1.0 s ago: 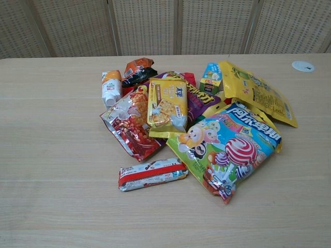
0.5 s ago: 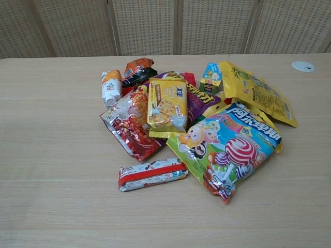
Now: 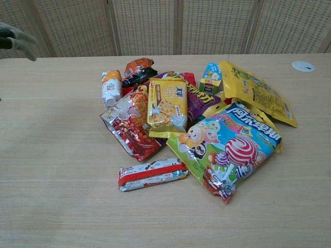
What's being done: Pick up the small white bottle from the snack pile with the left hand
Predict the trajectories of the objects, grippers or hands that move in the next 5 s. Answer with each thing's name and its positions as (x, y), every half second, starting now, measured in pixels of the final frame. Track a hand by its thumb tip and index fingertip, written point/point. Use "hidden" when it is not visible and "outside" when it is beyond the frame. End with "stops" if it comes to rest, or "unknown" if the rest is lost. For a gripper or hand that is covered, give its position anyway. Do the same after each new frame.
small white and orange juice bottle: (112, 89) (112, 89) (112, 89) (110, 91) (95, 93) (79, 95) (79, 95) (79, 95) (77, 97) (74, 98) (76, 92)
left robot hand: (0, 100)/(34, 59) (62, 100)/(95, 69) (96, 107)/(121, 79) (96, 113)/(120, 85) (78, 117)/(102, 84) (25, 99)/(56, 71) (43, 96)/(83, 66) (61, 107)/(93, 78) (59, 111)/(91, 83) (61, 112)/(85, 93) (66, 106)/(85, 88)

